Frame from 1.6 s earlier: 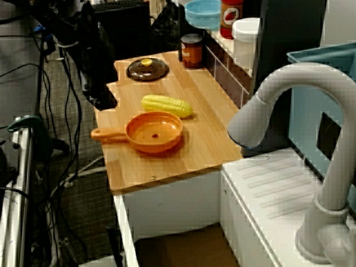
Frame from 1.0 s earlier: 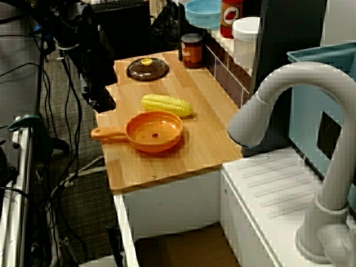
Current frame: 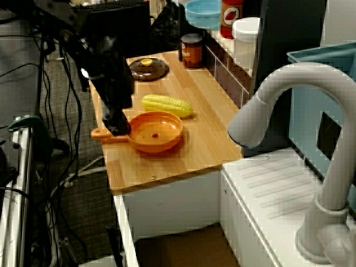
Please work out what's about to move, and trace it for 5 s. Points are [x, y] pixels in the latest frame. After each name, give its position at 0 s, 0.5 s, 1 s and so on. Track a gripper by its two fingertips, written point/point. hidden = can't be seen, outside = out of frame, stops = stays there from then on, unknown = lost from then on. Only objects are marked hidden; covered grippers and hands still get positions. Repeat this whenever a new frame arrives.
orange frying pan: [147, 132] [147, 131] [146, 130] [146, 130] [146, 130] [146, 130] [144, 123] [139, 107] [133, 90] [128, 74] [122, 58]
black robot gripper: [122, 134]/[126, 106] [128, 125]/[130, 99] [134, 115]/[135, 92] [138, 113]/[135, 93] [141, 116]/[132, 99] [144, 119]/[128, 105] [143, 115]/[125, 104] [137, 100]/[122, 91] [131, 84]/[120, 78] [125, 69]/[117, 65] [118, 53]/[114, 52]

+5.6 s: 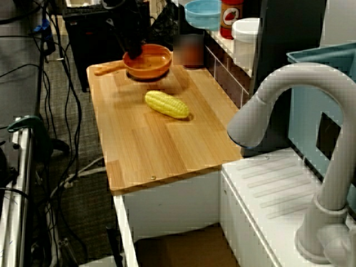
orange frying pan: [142, 63] [147, 70] [149, 77] [149, 82] [148, 86] stops
black robot gripper: [136, 57]/[132, 56] [142, 64]/[138, 62] [144, 72]/[139, 70] [144, 76]/[134, 72] [144, 77]/[126, 72] [145, 65]/[127, 59] [148, 65]/[131, 58] [151, 65]/[135, 57] [154, 65]/[139, 56] [154, 66]/[139, 58] [153, 68]/[139, 61]

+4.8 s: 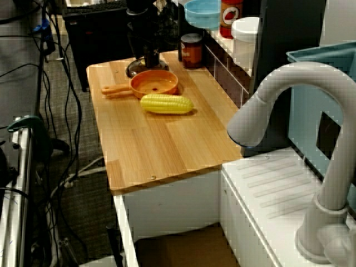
dark lid with yellow knob: [147, 69] [147, 69] [148, 69] [148, 69] [146, 61] [143, 53] [142, 57] [141, 61] [145, 68] [149, 74] [154, 81]
black robot gripper: [153, 67]/[139, 60] [153, 68]/[140, 62] [151, 68]/[143, 63] [150, 68]/[144, 64] [147, 60]/[141, 56] [144, 53]/[138, 50] [142, 57]/[137, 53] [140, 60]/[136, 56] [144, 66]/[139, 62] [149, 73]/[144, 68] [154, 79]/[149, 74]

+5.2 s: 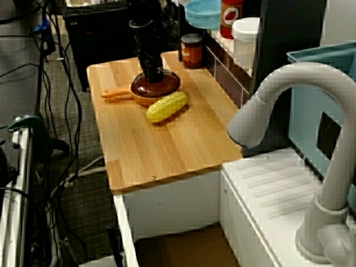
black robot gripper: [156, 82]/[151, 77] [157, 84]/[148, 74] [157, 85]/[144, 73] [155, 83]/[142, 72] [153, 80]/[140, 70] [150, 76]/[138, 66] [150, 76]/[138, 65] [154, 85]/[141, 74] [159, 96]/[144, 84] [161, 107]/[145, 94] [161, 116]/[144, 104]

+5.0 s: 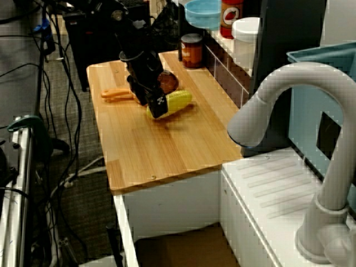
yellow corn cob: [169, 105] [169, 104] [169, 104] [166, 102] [159, 87] [152, 69] [145, 51] [138, 31] [137, 10] [140, 2] [153, 0]
black robot gripper: [161, 116]/[144, 104] [161, 116]/[144, 105] [160, 115]/[144, 105] [157, 113]/[143, 103] [149, 96]/[136, 87] [141, 76]/[130, 67] [132, 56]/[122, 47] [123, 36]/[114, 28] [120, 18]/[112, 10] [123, 6]/[115, 2] [138, 3]/[129, 0]

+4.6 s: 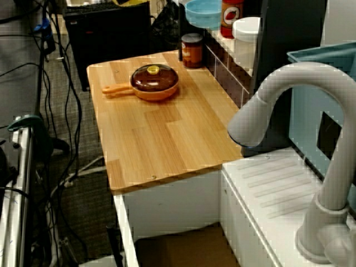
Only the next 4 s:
yellow corn cob: [141, 0] [156, 0] [162, 0] [166, 0] hidden [175, 0] [180, 0] [181, 0] [185, 1]
black robot gripper: [123, 3]/[116, 0] [141, 3]/[132, 0] [148, 1]/[139, 0] [151, 2]/[142, 0] outside outside [164, 2]/[155, 0] [165, 3]/[157, 0] [170, 8]/[161, 0]

